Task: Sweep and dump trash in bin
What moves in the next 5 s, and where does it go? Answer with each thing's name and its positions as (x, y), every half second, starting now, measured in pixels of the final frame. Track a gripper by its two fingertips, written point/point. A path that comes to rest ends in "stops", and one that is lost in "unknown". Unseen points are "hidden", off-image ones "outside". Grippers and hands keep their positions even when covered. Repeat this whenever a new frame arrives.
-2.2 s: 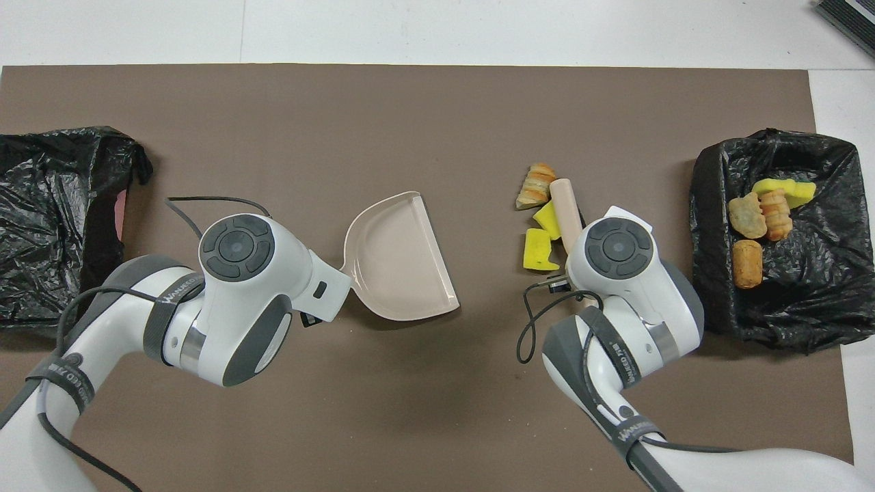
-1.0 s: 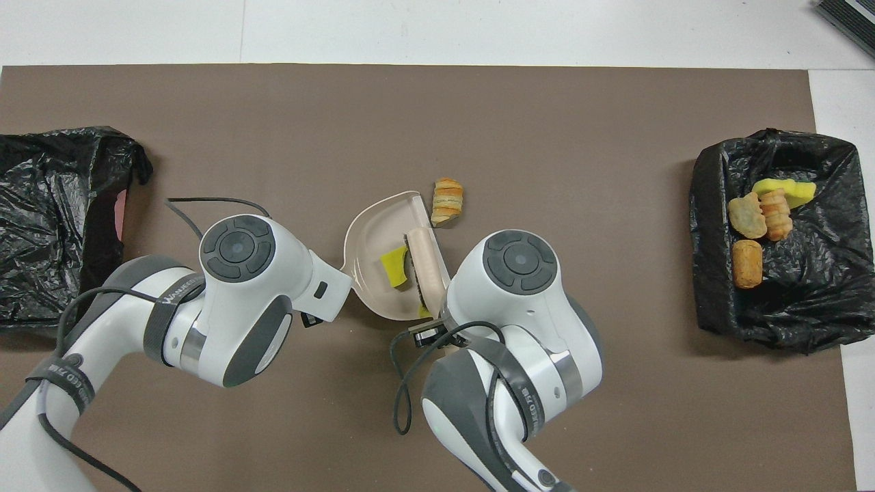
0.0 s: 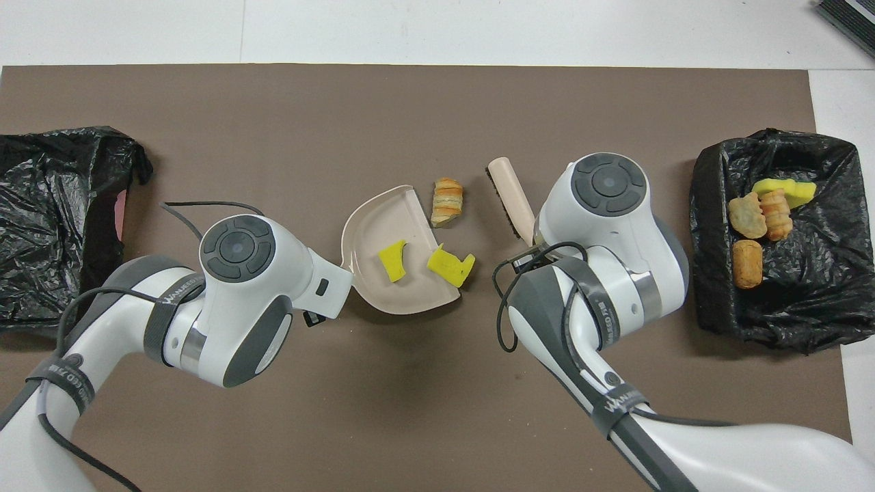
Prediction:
beige dustpan: (381, 257) (381, 257) (379, 254) (344, 230) (239, 211) (113, 197) (45, 214) (0, 234) (0, 227) hidden hidden
beige hand brush: (536, 239) (482, 257) (443, 283) (481, 278) (456, 316) (405, 369) (395, 384) stops
striped bread piece: (447, 201) (428, 214) (387, 242) (347, 218) (236, 199) (104, 186) hidden hidden (21, 193) (78, 190) (78, 190)
yellow sponge piece: (392, 260) (390, 262) (372, 277) (338, 255) (238, 239) (117, 228) hidden hidden hidden hidden hidden
yellow and green sponge piece: (450, 265) (445, 267) (405, 284) (372, 259) (272, 233) (150, 210) hidden hidden (12, 237) (15, 227) (14, 226)
robot's left gripper: (314, 293)/(308, 278) (314, 293)/(308, 278) (310, 291)/(303, 276) (283, 279)/(275, 264) (187, 263)/(174, 249) (48, 277)/(32, 268) outside outside outside outside outside
robot's right gripper: (534, 254)/(522, 259) (468, 292)/(456, 298) (472, 295)/(459, 301) (523, 292)/(507, 295) (458, 343)/(442, 344) (408, 401)/(393, 402) (408, 415)/(387, 415) (439, 383)/(381, 383) (525, 304)/(459, 314) (665, 231)/(599, 252) (792, 212)/(727, 232)

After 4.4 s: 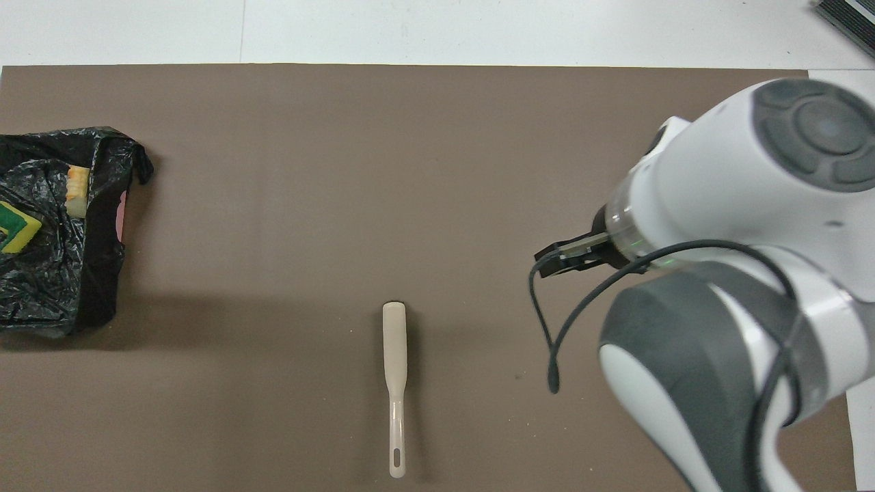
beige dustpan: hidden hidden hidden (11, 153) (155, 136) (276, 134) (373, 170) (407, 192) (414, 196) stops
robot's left gripper: outside outside outside outside (100, 195)/(75, 188) (324, 213)/(305, 213) (401, 246)/(383, 244) (402, 255)/(385, 253) (417, 251)/(391, 250) (342, 229)/(286, 237) (231, 236)/(167, 243)
robot's right gripper: (627, 244)/(560, 263) (769, 214)/(704, 234) (838, 213)/(769, 231) (835, 216)/(765, 227) (827, 215)/(758, 228) stops

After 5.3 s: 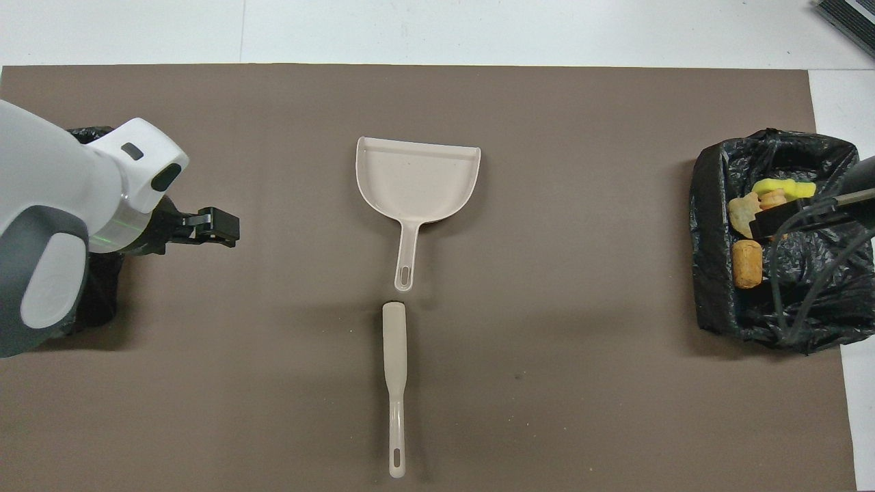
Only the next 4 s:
robot's left gripper: (179, 238)/(108, 245) (117, 243)/(36, 254) (111, 244)/(29, 255) stops

